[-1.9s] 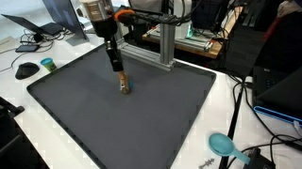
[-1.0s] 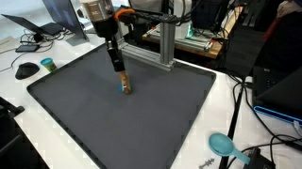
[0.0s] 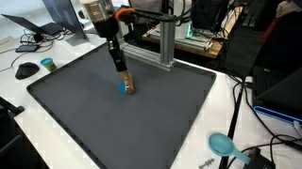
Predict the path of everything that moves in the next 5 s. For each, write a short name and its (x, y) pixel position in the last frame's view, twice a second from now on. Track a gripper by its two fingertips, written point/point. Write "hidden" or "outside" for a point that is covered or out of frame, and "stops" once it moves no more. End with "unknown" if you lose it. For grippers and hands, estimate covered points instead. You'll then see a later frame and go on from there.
wooden roller with black grip block: (126, 77) (126, 78) (125, 79) (122, 79) (120, 78) (120, 78) stops
gripper: (121, 60)/(122, 66) (121, 61)/(121, 67) (121, 62)/(122, 68) (119, 62)/(119, 68) (118, 62)/(118, 67) stops

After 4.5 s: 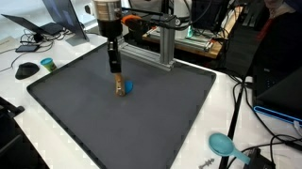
wooden roller with black grip block: (118, 79) (118, 79) (117, 79) (117, 79) (116, 79) (115, 79) (115, 79) (116, 77) (114, 69) (118, 68) (122, 69)
gripper: (116, 62)/(116, 67) (116, 62)/(116, 67) (115, 62)/(115, 68) (115, 62)/(115, 68) (114, 62)/(114, 68) (113, 63)/(113, 68) (112, 62)/(113, 67) (113, 61)/(115, 65) (109, 51)/(114, 55) (111, 50)/(120, 53) (115, 54)/(124, 56)

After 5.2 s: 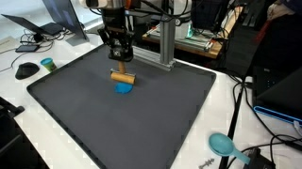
wooden roller with black grip block: (122, 69) (121, 75) stops
gripper: (115, 55)/(125, 57) (115, 61)/(124, 64) (115, 63)/(124, 65) (114, 65)/(123, 66) (113, 64)/(122, 65) (114, 65)/(124, 66) stops

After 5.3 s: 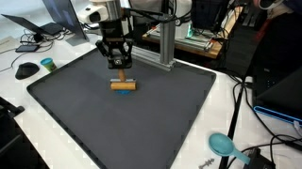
wooden roller with black grip block: (122, 77) (123, 76) (123, 76) (123, 75) (123, 74) (123, 74) (123, 73) (124, 73) (124, 73) (124, 72) (124, 69)
gripper: (115, 64)/(125, 64) (115, 64)/(125, 63) (116, 63)/(126, 63) (116, 62)/(126, 62) (117, 61)/(127, 61) (117, 61)/(127, 61) (117, 61)/(127, 61) (117, 60)/(127, 60) (117, 60)/(127, 59) (117, 59)/(126, 58) (117, 57)/(126, 56)

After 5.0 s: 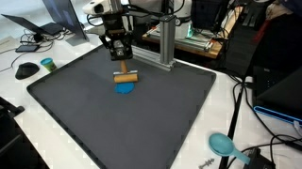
wooden roller with black grip block: (124, 69) (125, 64) (132, 56) (134, 50) (137, 43) (143, 34) (147, 29) (150, 26) stops
gripper: (117, 57)/(126, 56) (118, 53)/(127, 52) (124, 46)/(132, 45) (127, 40)/(135, 41) (130, 27)/(137, 29) (138, 17)/(146, 19) (143, 10)/(150, 13) (146, 10)/(153, 12) (146, 10)/(155, 12) (142, 7)/(158, 11) (137, 0)/(154, 6)

